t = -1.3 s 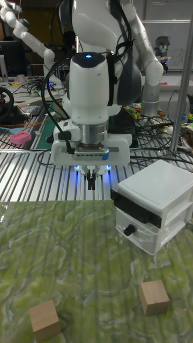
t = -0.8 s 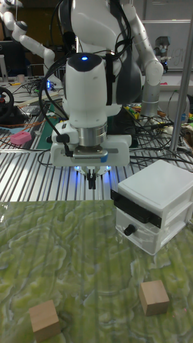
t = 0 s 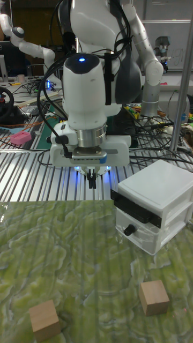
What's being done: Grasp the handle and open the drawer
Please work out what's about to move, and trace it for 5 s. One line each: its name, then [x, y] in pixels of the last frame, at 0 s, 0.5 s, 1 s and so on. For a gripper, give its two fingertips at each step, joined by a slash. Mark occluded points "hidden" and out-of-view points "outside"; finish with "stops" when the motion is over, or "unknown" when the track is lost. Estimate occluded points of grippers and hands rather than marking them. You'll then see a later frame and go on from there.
robot gripper: [91, 188]/[95, 188] [91, 188]/[95, 188] [91, 188]/[95, 188] [91, 188]/[95, 188] [91, 191]/[95, 191] [91, 194]/[94, 194] [90, 197]/[94, 197] [96, 196]/[100, 196] [102, 195]/[106, 195] [105, 197]/[108, 196] [106, 198]/[109, 197]

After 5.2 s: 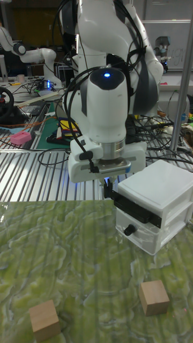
robot gripper: [106, 198]/[109, 197] [106, 197]/[110, 197] [106, 197]/[111, 196] [106, 197]/[112, 196] [102, 197]/[117, 195] [96, 198]/[122, 194] [99, 203]/[129, 198] [108, 210]/[138, 204] [106, 212]/[136, 205] [104, 213]/[134, 207] [104, 214]/[133, 208]

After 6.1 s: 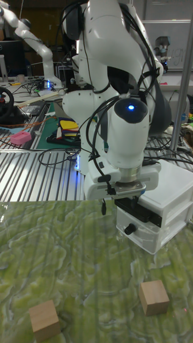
white drawer with black handle: [155, 197] [155, 197] [155, 197] [153, 199] [149, 201] [146, 204] [142, 207] [139, 209] [139, 209] [139, 209] [137, 211]
robot gripper: [104, 215]/[133, 208] [103, 215]/[132, 209] [102, 216]/[131, 210] [100, 218]/[128, 212] [95, 221]/[125, 215] [90, 223]/[120, 218] [85, 225]/[115, 220] [81, 226]/[112, 221] [80, 226]/[112, 222] [80, 226]/[112, 223] [78, 227]/[110, 225]

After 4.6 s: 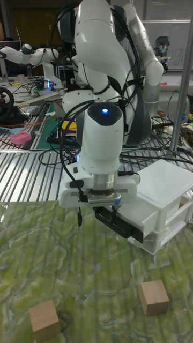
white drawer with black handle: [139, 209] [137, 212] [134, 214] [131, 217] [130, 218] stops
robot gripper: [80, 226]/[112, 223] [77, 228]/[110, 225] [73, 231]/[106, 228] [68, 234]/[102, 232] [68, 231]/[102, 228] [68, 226]/[103, 223] [68, 222]/[104, 219] [71, 214]/[101, 212] [73, 206]/[99, 204] [75, 198]/[96, 197] [78, 190]/[94, 189]

